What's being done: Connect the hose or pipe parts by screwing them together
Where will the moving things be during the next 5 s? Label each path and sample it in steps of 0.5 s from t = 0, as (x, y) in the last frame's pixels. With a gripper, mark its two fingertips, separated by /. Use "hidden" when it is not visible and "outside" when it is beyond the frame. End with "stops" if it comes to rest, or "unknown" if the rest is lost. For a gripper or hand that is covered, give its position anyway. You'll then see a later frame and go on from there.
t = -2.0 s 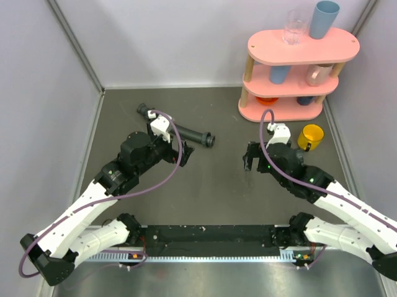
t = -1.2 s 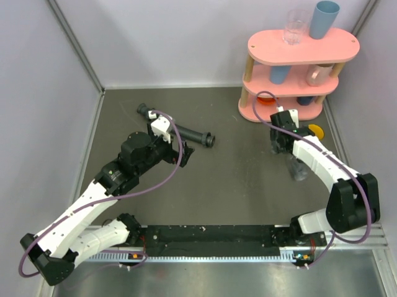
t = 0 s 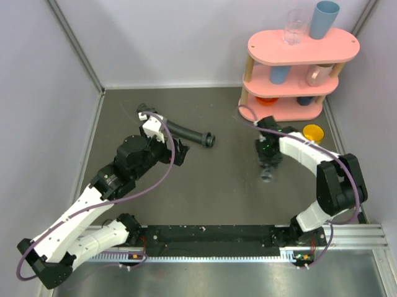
clear and grey pipe fitting: (269, 166) (231, 174) (228, 181) (230, 181) (230, 181) (228, 180) (217, 176) (211, 178) (208, 181) (204, 187) (199, 193)
robot's left gripper: (168, 139)/(188, 146) (160, 157)/(180, 158) (161, 162)/(180, 162) (161, 163)/(180, 164) (161, 167)/(180, 167) (164, 167)/(182, 169) (182, 167)/(194, 172) (198, 177)/(203, 181) (203, 176)/(208, 178) (194, 172)/(203, 170) (180, 181)/(189, 177)
robot's right gripper: (263, 166)/(271, 164) (214, 177)/(223, 172) (217, 185)/(232, 178) (222, 176)/(240, 175) (220, 185)/(236, 187) (222, 186)/(234, 184) (219, 187)/(223, 175) (217, 195)/(219, 181) (215, 195)/(216, 182) (212, 202)/(214, 190) (204, 207)/(206, 200)

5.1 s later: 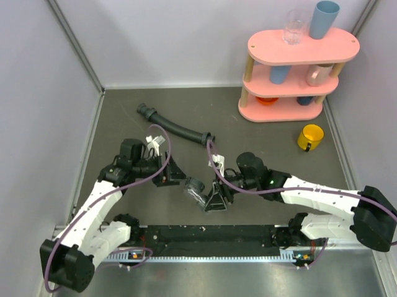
clear and grey pipe fitting: (198, 194) (198, 194) (197, 194) (195, 194) (194, 194) (194, 194) (194, 194) (194, 193) (193, 178) (168, 165) (155, 162)
robot's left gripper: (180, 182)/(189, 178) (182, 190)/(189, 185) (184, 193)/(190, 188) (189, 196)/(193, 192) (190, 196)/(194, 192) (191, 197)/(194, 194) (191, 197)/(194, 194) (192, 198)/(195, 195) (192, 190)/(195, 187) (163, 166)/(171, 164) (146, 165)/(155, 164)
robot's right gripper: (204, 208)/(206, 200) (203, 209)/(205, 202) (202, 209)/(204, 202) (201, 210)/(202, 202) (202, 210)/(203, 202) (203, 210)/(204, 200) (204, 209)/(204, 200) (203, 208)/(204, 198) (204, 202)/(206, 188) (201, 162)/(214, 146) (199, 146)/(212, 133)

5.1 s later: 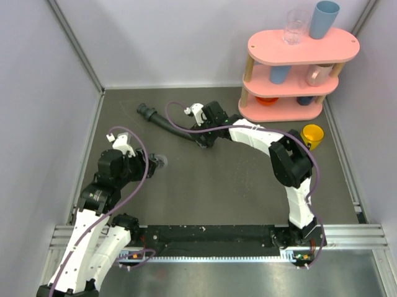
dark grey corrugated hose: (176, 129) (174, 129) (174, 138) (172, 141) (174, 141) (192, 149) (226, 168) (226, 168) (226, 168) (225, 170) (223, 172)
clear and grey pipe fitting: (153, 161) (155, 162) (150, 162) (145, 161) (145, 161) (145, 161) (146, 161) (149, 163) (153, 164) stops
robot's left gripper: (146, 165)/(156, 164) (148, 166)/(157, 165) (143, 166)/(153, 164) (137, 166)/(147, 164) (137, 167)/(147, 164) (137, 167)/(147, 164) (138, 167)/(148, 164) (141, 167)/(151, 165) (147, 169)/(156, 166) stops
robot's right gripper: (199, 145)/(210, 132) (207, 143)/(209, 140) (228, 164)/(237, 151) (203, 135)/(215, 130) (207, 139)/(210, 138) (236, 157)/(236, 157) (272, 170)/(276, 170) (219, 172)/(232, 160) (193, 169)/(201, 153) (190, 168)/(196, 154) (190, 169)/(195, 155)

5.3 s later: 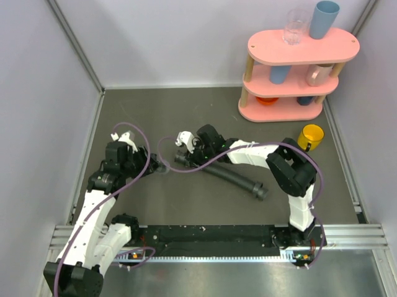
dark grey corrugated hose: (221, 174) (232, 182) (238, 190) (239, 193) (239, 193) (239, 192) (239, 192) (239, 192) (239, 189) (238, 183) (236, 181)
clear and grey pipe fitting: (156, 165) (162, 162) (164, 164) (164, 167) (164, 167) (164, 167) (164, 167) (165, 168) (166, 168) (167, 166) (161, 163)
robot's left gripper: (149, 168)/(158, 165) (156, 167)/(164, 163) (161, 170)/(168, 166) (157, 170)/(165, 166) (157, 171)/(166, 168) (157, 171)/(165, 168) (158, 171)/(166, 168) (158, 172)/(166, 168) (159, 172)/(167, 168) (160, 169)/(168, 165) (154, 167)/(162, 163)
robot's right gripper: (190, 166)/(193, 158) (200, 172)/(202, 163) (203, 187)/(205, 177) (201, 193)/(204, 175) (199, 189)/(202, 172) (201, 188)/(206, 168) (202, 188)/(204, 168) (199, 185)/(201, 167) (198, 182)/(200, 170) (197, 168)/(197, 154) (194, 180)/(194, 166)

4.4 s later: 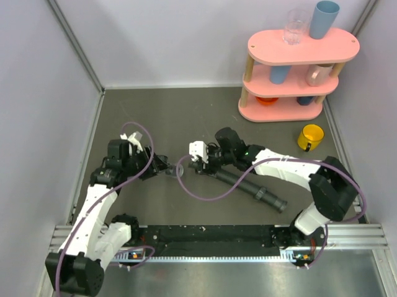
clear and grey pipe fitting: (167, 166) (162, 163) (168, 169) (172, 172) (174, 172) (175, 172) (176, 172) (175, 168) (175, 163) (174, 163) (176, 168)
robot's left gripper: (161, 171)/(168, 167) (153, 165)/(161, 162) (163, 175)/(169, 171) (168, 176)/(173, 172) (169, 176)/(174, 172) (172, 179)/(176, 176) (172, 177)/(177, 173) (174, 175)/(178, 171) (173, 168)/(178, 164) (169, 167)/(175, 162) (172, 171)/(177, 167)
robot's right gripper: (199, 172)/(199, 158) (192, 176)/(192, 162) (191, 180)/(193, 165) (192, 184)/(192, 169) (191, 184)/(191, 170) (193, 185)/(193, 171) (194, 184)/(194, 169) (195, 182)/(195, 167) (195, 177)/(196, 162) (192, 177)/(194, 161) (194, 181)/(195, 166)

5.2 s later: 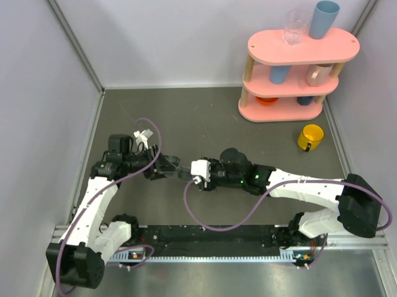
dark grey corrugated hose: (238, 181) (241, 184) (243, 187) (245, 191) (239, 194) (239, 194) (239, 194) (239, 195) (239, 195) (239, 189) (239, 186)
clear and grey pipe fitting: (176, 169) (180, 172) (182, 173) (181, 174) (164, 165) (153, 164) (154, 167) (157, 168) (159, 168) (163, 166) (169, 169)
robot's left gripper: (174, 173)/(179, 170) (178, 173)/(182, 173) (185, 170)/(187, 174) (180, 168)/(184, 171) (158, 164)/(165, 160) (147, 168)/(154, 162) (149, 169)/(155, 163) (151, 169)/(157, 163) (153, 170)/(159, 164) (157, 166)/(163, 162) (164, 168)/(169, 164)
robot's right gripper: (196, 184)/(196, 169) (201, 185)/(200, 171) (203, 196)/(200, 184) (203, 189)/(201, 178) (201, 183)/(202, 173) (194, 204)/(197, 181) (189, 206)/(194, 184) (188, 203)/(192, 184) (189, 200)/(192, 186) (191, 191)/(192, 176) (191, 188)/(194, 172)

